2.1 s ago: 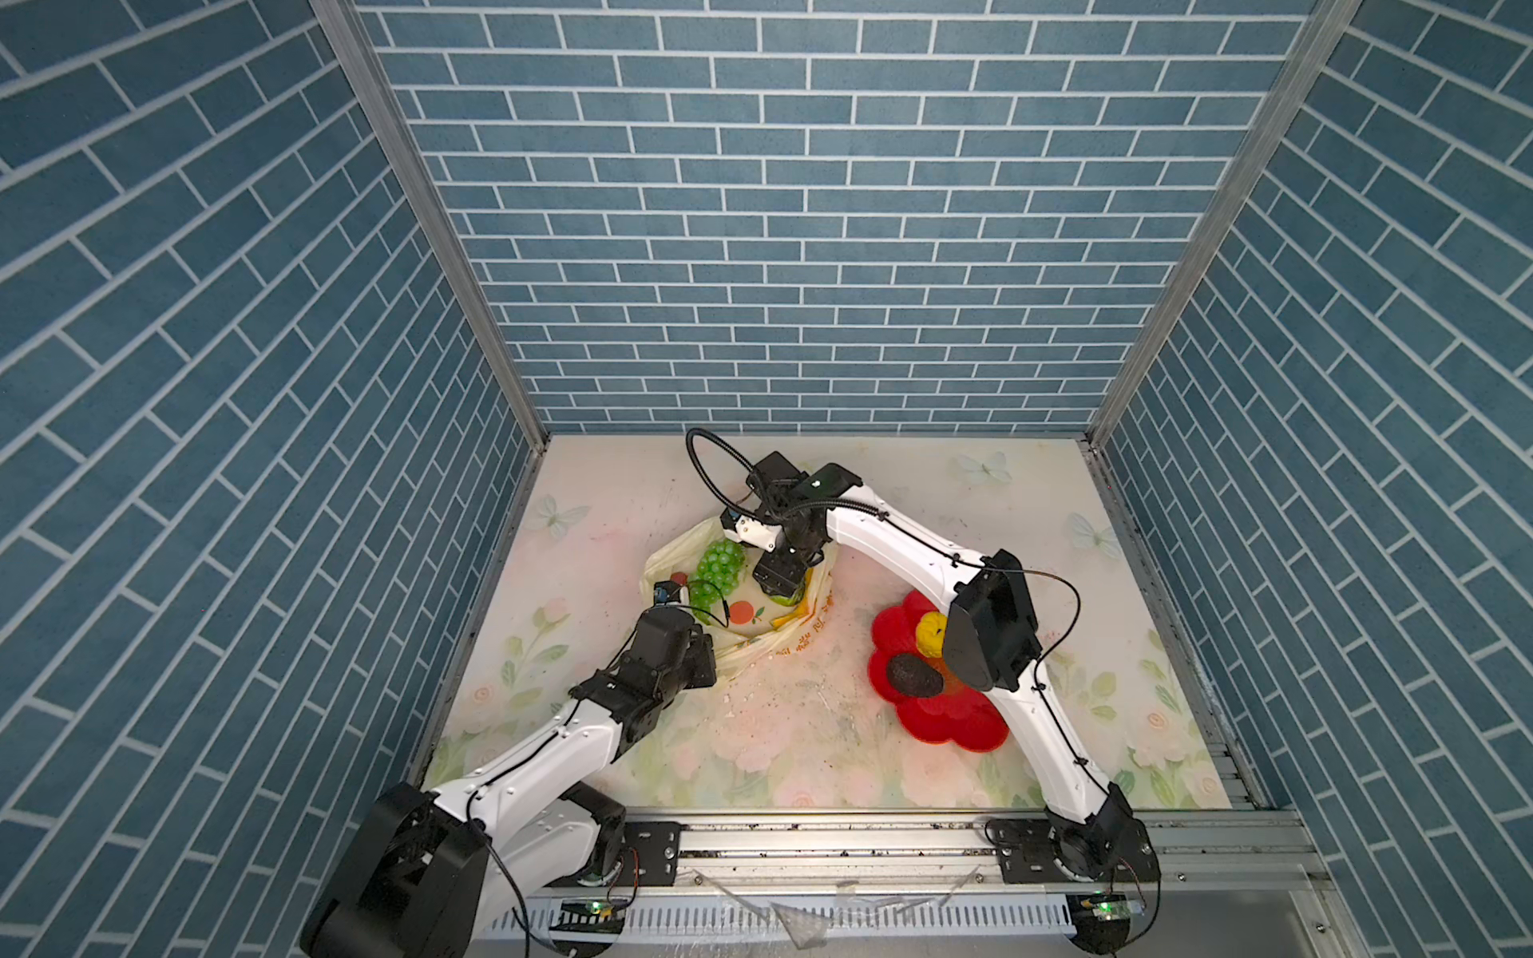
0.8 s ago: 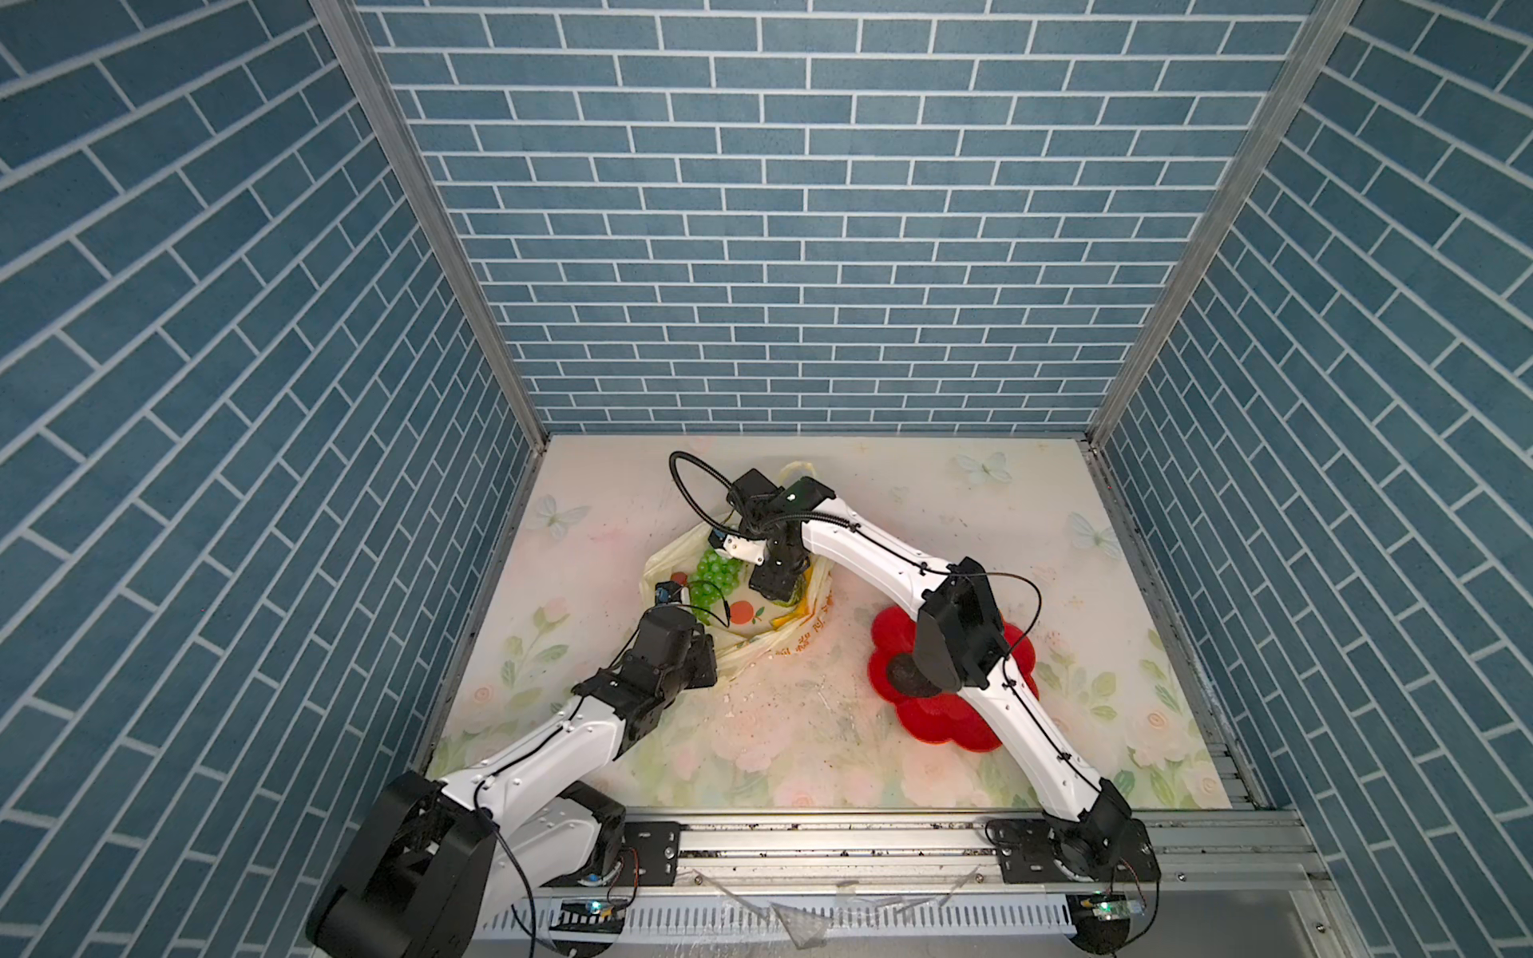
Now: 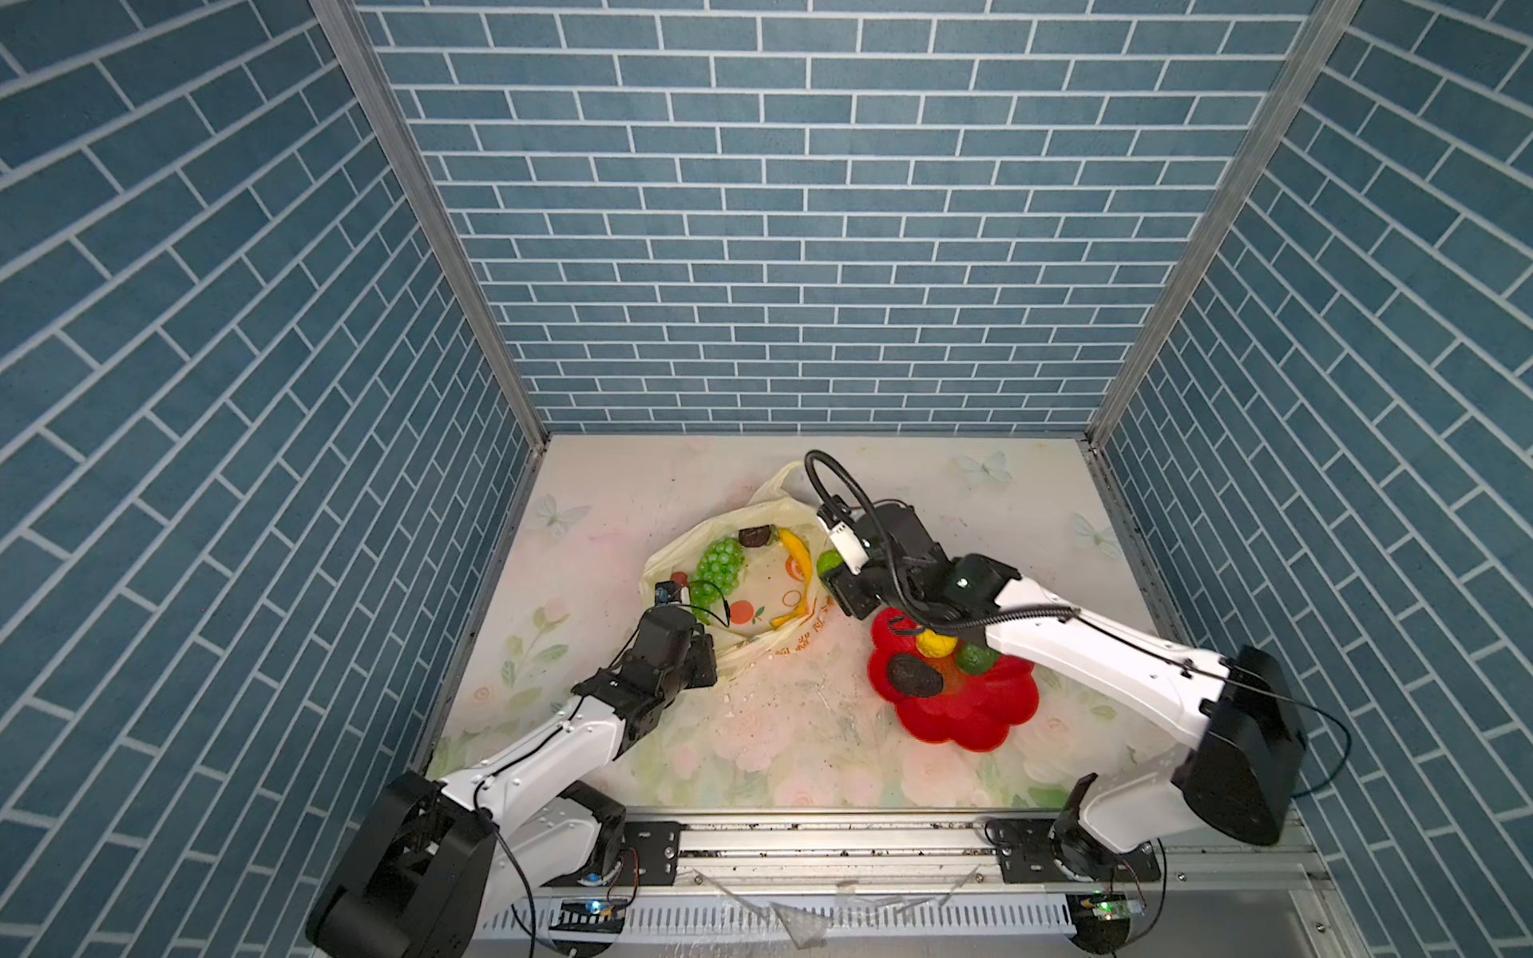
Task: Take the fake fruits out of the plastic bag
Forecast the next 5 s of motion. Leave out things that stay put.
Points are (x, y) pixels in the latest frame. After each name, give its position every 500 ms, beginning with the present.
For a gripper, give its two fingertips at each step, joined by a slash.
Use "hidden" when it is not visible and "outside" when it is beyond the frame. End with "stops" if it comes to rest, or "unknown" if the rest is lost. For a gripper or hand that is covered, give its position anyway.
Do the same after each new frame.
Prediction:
bumpy green fruit: (836, 568) (910, 625) (937, 639) (956, 656) (962, 662) (957, 659) (957, 664) (963, 681) stops
right gripper: (829, 580)/(855, 570) (898, 644)/(927, 627) (923, 657)/(954, 640) (942, 671)/(975, 656) (945, 675)/(978, 662) (941, 672)/(974, 659) (940, 674)/(975, 663) (944, 685)/(983, 676) (936, 679)/(981, 670) (862, 623)/(894, 631) (787, 566)/(806, 591)

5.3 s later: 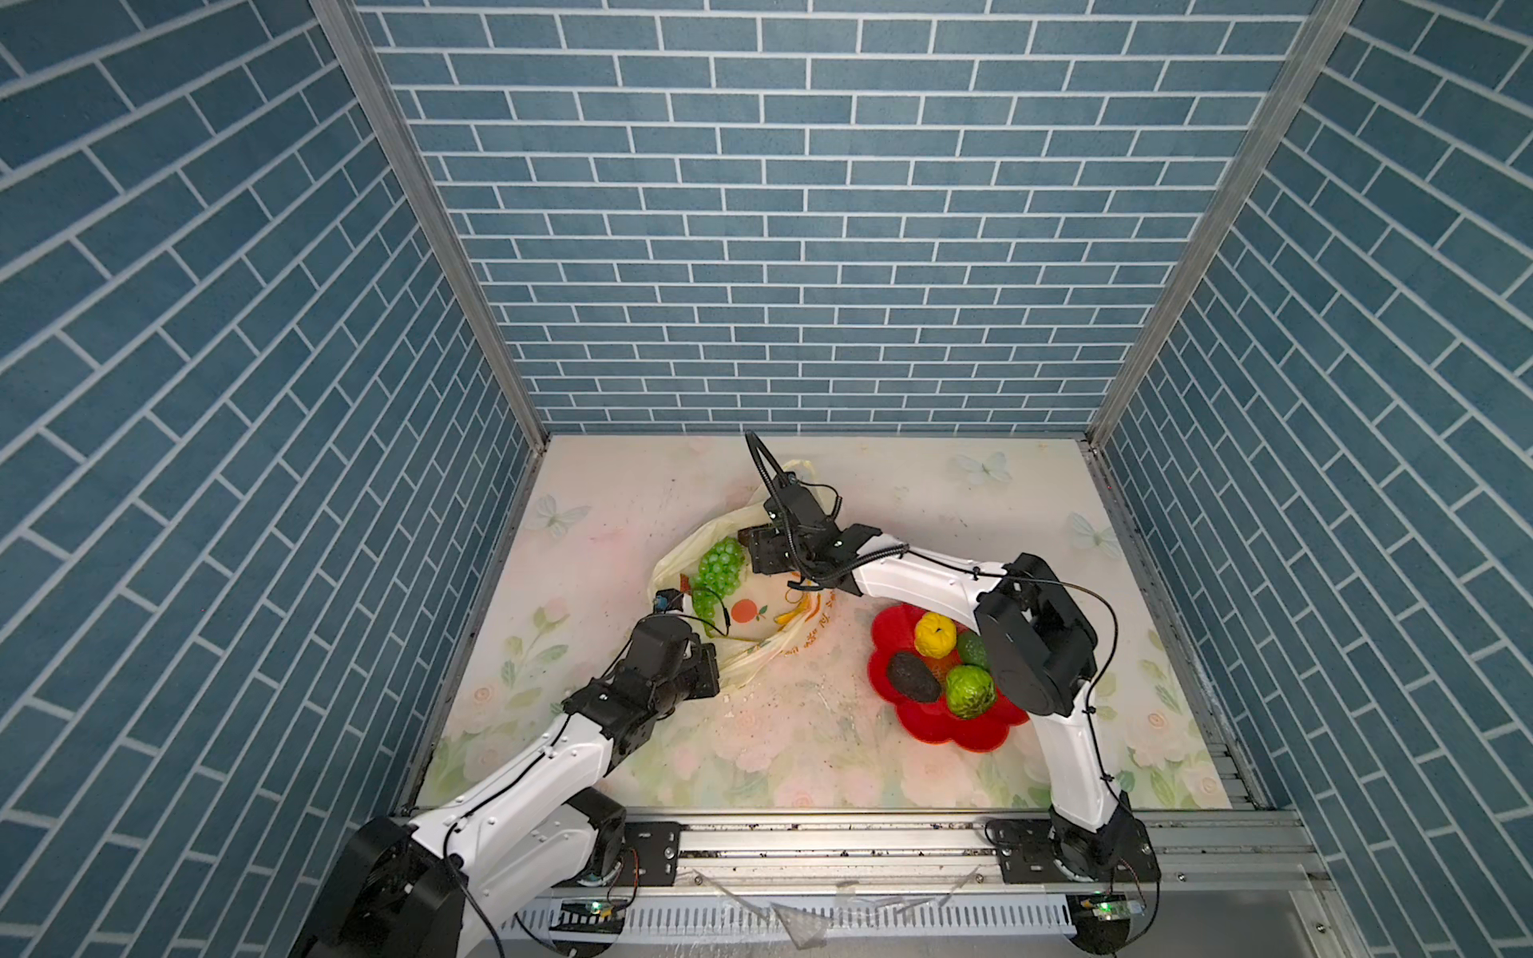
right gripper: (747, 536)/(759, 570) (738, 524)/(744, 558) (728, 515)/(733, 548) (728, 516)/(733, 548) (730, 518)/(735, 548) (735, 520)/(740, 551) (743, 522)/(747, 553) (781, 548)/(791, 579) (836, 585)/(851, 612) (898, 646)/(924, 645) (914, 665)/(943, 657)

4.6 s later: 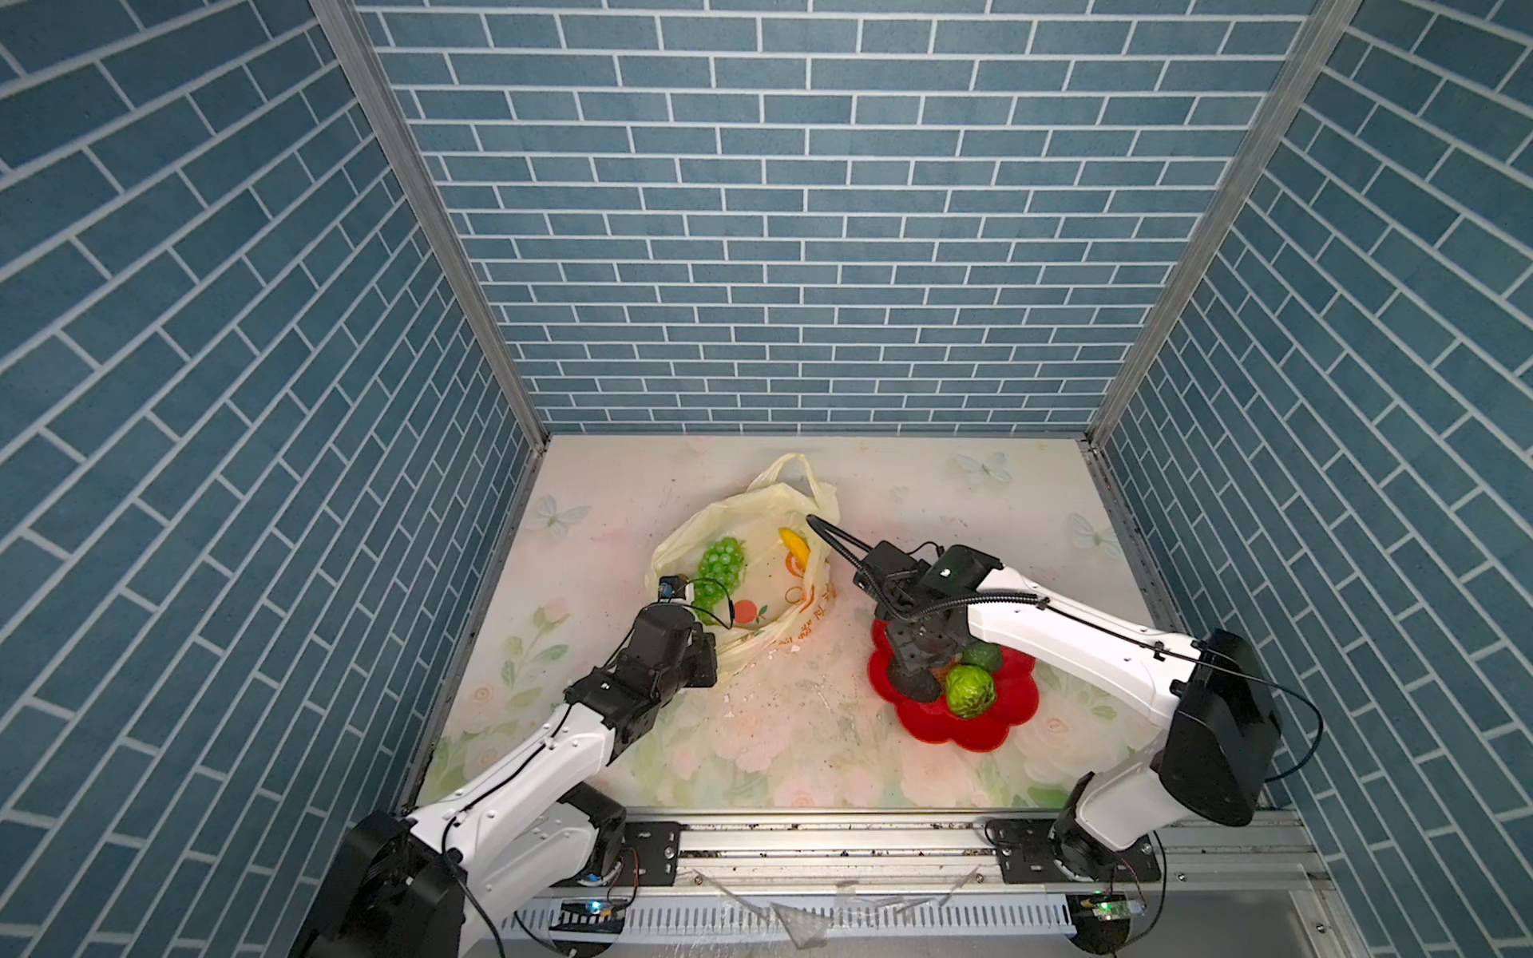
right gripper: (910, 659)/(939, 651) (915, 667)/(944, 658) (922, 673)/(950, 662) (925, 677)/(955, 665) (919, 678)/(956, 665) (913, 676)/(954, 662) (903, 667)/(944, 656) (886, 653)/(926, 643) (869, 638)/(908, 630) (809, 614)/(837, 620) (767, 614)/(784, 635)

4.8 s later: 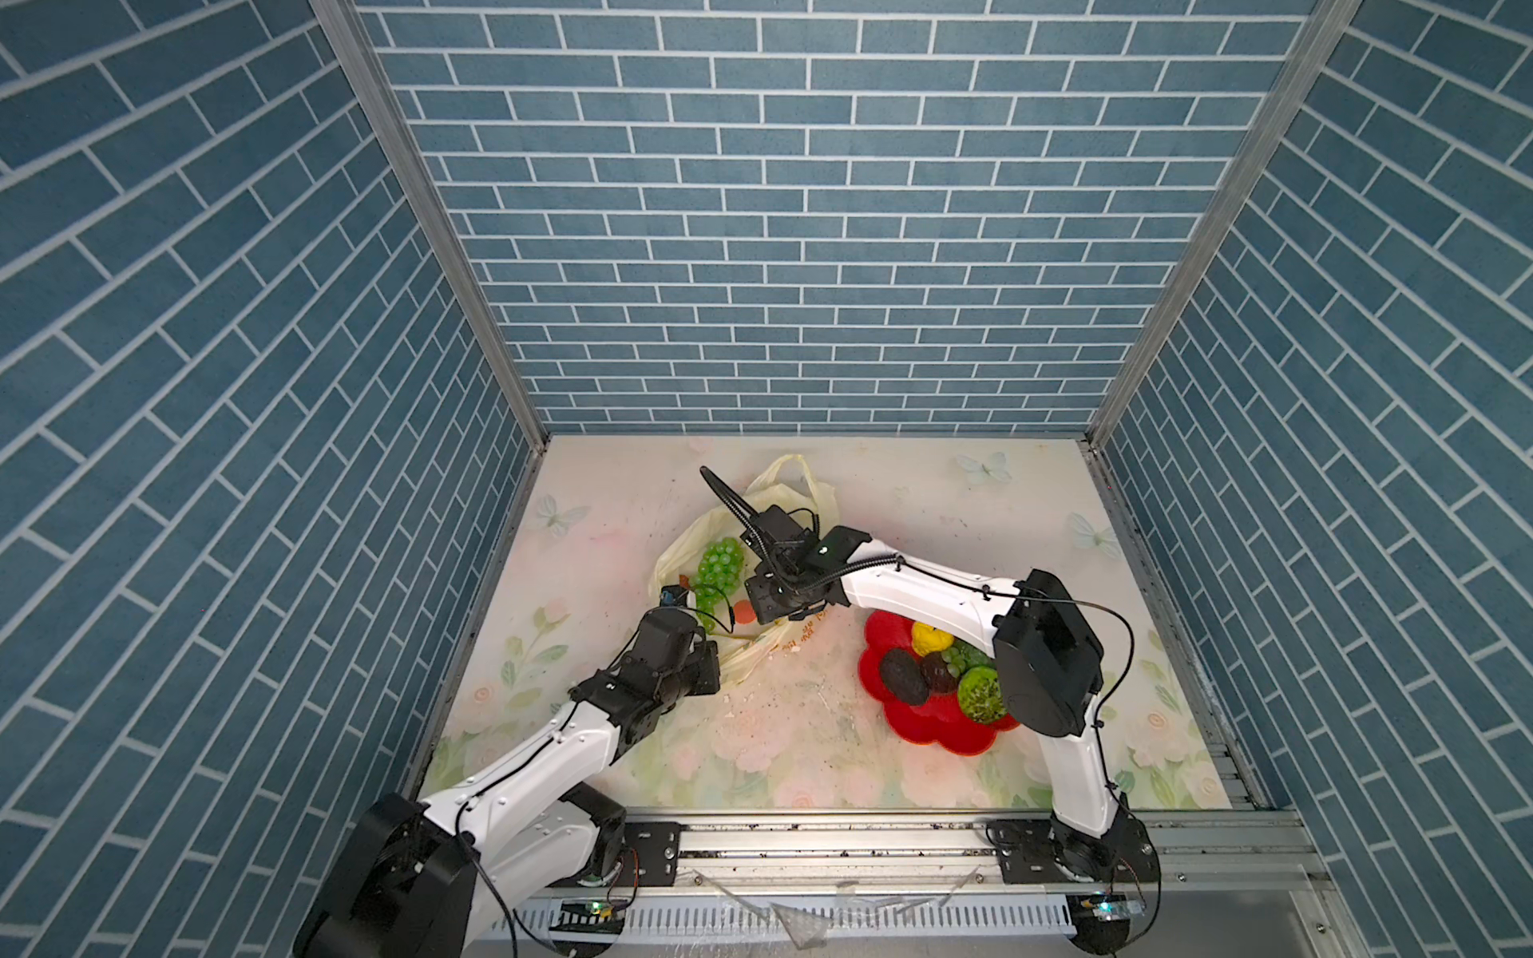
left gripper: (690, 616)/(699, 618) (704, 623)/(728, 637) (692, 616)/(720, 632) (683, 604)/(715, 618) (666, 607)/(694, 619) (663, 615)/(680, 625) stops
right gripper: (755, 601)/(774, 623) (786, 632)/(800, 654) (794, 634)/(807, 656) (795, 638)/(807, 659) (796, 642)/(806, 662) (783, 620)/(794, 642) (735, 592)/(748, 616) (695, 593)/(710, 617) (682, 599)/(699, 623) stops

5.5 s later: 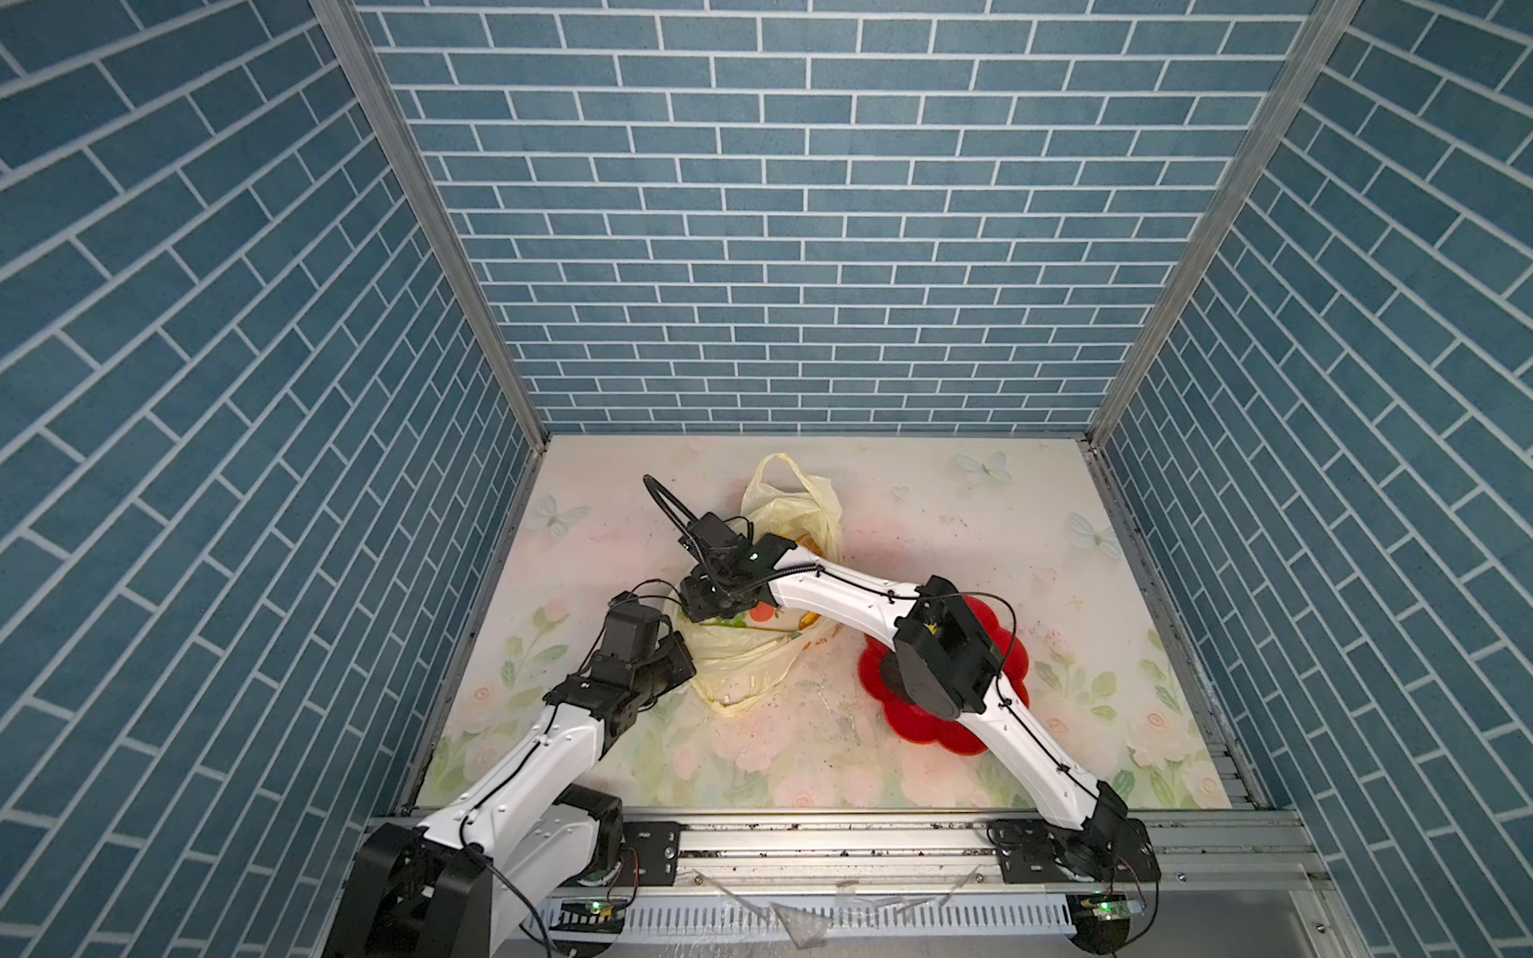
right gripper: (683, 601)/(697, 620) (701, 596)/(715, 617) (720, 598)/(734, 619) (745, 608)/(760, 630) (782, 610)/(796, 631) (831, 606)/(846, 626) (901, 639)/(920, 656) (943, 644)/(956, 667) (958, 639)/(968, 665) stops

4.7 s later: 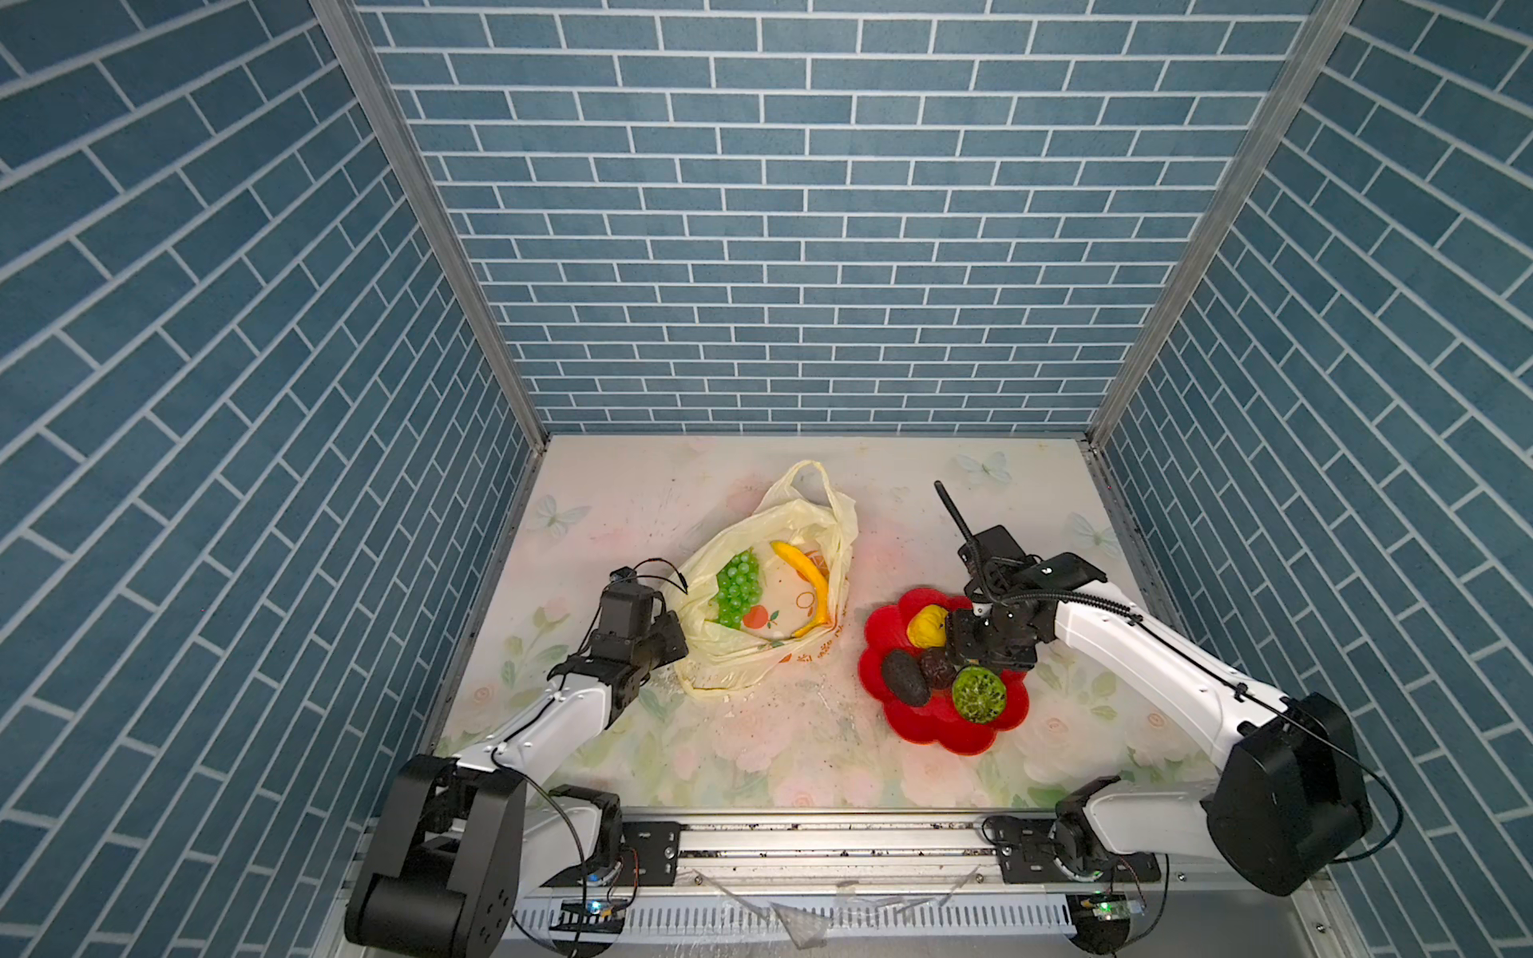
yellow banana: (812, 587) (812, 587) (812, 587) (814, 587) (814, 589) (812, 588) (810, 587) (809, 576) (809, 560) (835, 583) (905, 606)
right gripper: (953, 632)/(965, 663) (953, 630)/(963, 663) (908, 592)/(920, 623) (802, 560)/(814, 589) (781, 563)/(806, 584) (788, 572)/(814, 582) (796, 580)/(820, 578) (801, 574)/(822, 569) (804, 563)/(826, 558) (830, 588)/(851, 583) (901, 613)/(922, 606)

